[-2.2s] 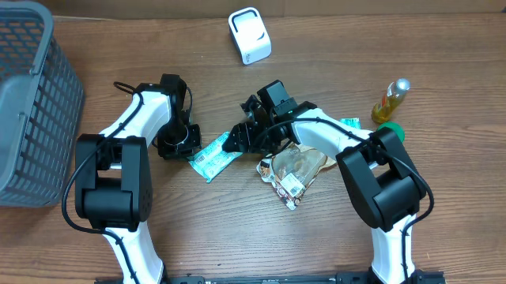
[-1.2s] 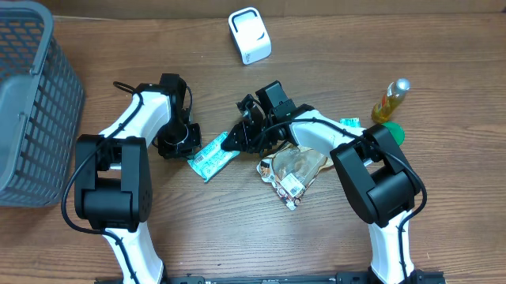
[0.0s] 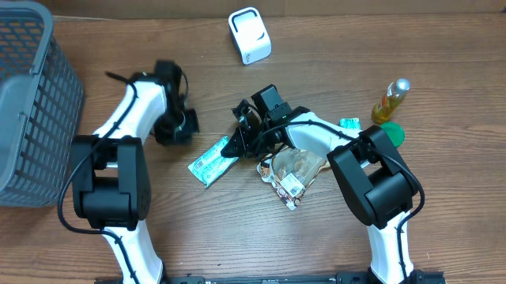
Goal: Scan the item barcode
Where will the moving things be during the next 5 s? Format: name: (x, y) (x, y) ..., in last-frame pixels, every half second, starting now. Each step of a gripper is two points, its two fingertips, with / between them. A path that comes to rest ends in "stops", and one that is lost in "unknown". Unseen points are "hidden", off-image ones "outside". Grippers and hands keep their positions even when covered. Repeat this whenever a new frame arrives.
teal packet: (213, 161) (225, 142) (231, 140) (233, 142) (234, 143) (234, 143) (234, 143) (234, 143) (233, 143) (232, 71) (231, 17)
robot's left gripper: (187, 138)/(188, 138) (153, 125)/(186, 112) stops
robot's right gripper: (228, 154)/(229, 154) (241, 132)/(241, 132) (249, 131)/(249, 131) (249, 132)/(250, 132) (250, 133)/(251, 133) (251, 133)/(251, 133) (251, 133)/(251, 133) (251, 133)/(251, 133) (251, 133)/(251, 133) (248, 93)/(248, 93) (245, 5)/(246, 4)

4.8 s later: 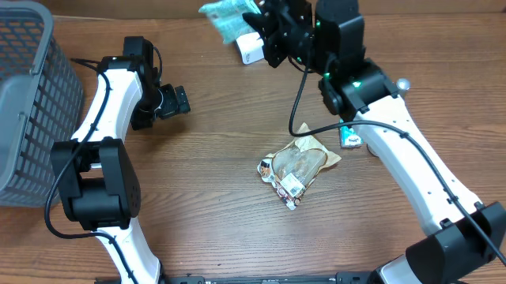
teal packet: (231, 17) hidden (239, 17) (244, 26) (247, 29) (248, 39) (259, 114) (260, 150) (259, 155) stops
robot's right gripper: (251, 17)/(251, 17) (244, 7)/(245, 7) (248, 23)/(248, 23) (255, 32)/(255, 32) (255, 42)/(255, 41) (250, 32)/(250, 32) (269, 107)/(269, 107) (261, 123)/(292, 109) (260, 117)/(292, 103) stops

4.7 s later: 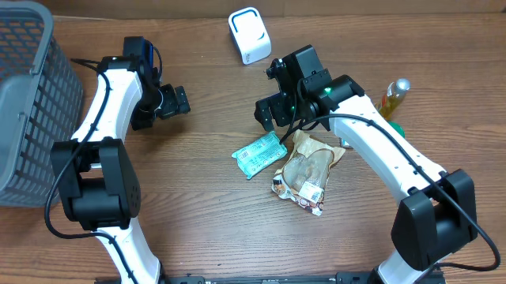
robot's left gripper: (153, 126)/(186, 112) (156, 124)/(189, 111) (129, 90)/(171, 75) (92, 103)/(144, 90) (88, 132)/(141, 121) (92, 127)/(142, 120) (80, 119)/(136, 126) (76, 145)/(134, 159) (80, 163)/(138, 178) (88, 160)/(140, 169) (98, 160)/(145, 165)

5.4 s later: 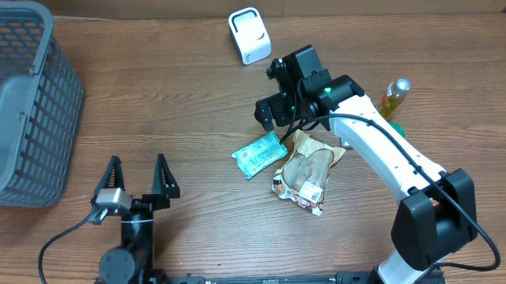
robot's left gripper: (118, 158)/(159, 154) (126, 170)/(166, 163) stops
robot's right gripper: (260, 117)/(292, 103) (260, 117)/(292, 103) (260, 117)/(292, 103) (260, 117)/(292, 103) (260, 117)/(292, 103) (260, 117)/(292, 103) (260, 117)/(292, 103) (261, 116)/(293, 102) (303, 93)/(348, 75) (374, 139)/(427, 131) (377, 165)/(427, 160)

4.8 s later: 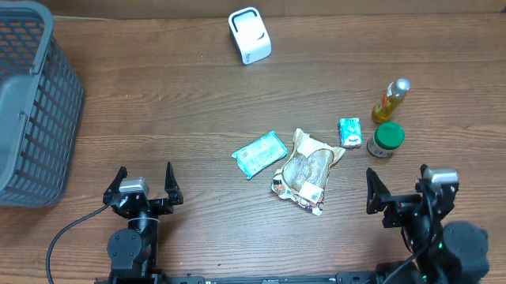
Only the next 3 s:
robot's right gripper: (370, 171)/(417, 166) (384, 159)/(441, 148) (360, 157)/(407, 148) (355, 163)/(397, 155) stops

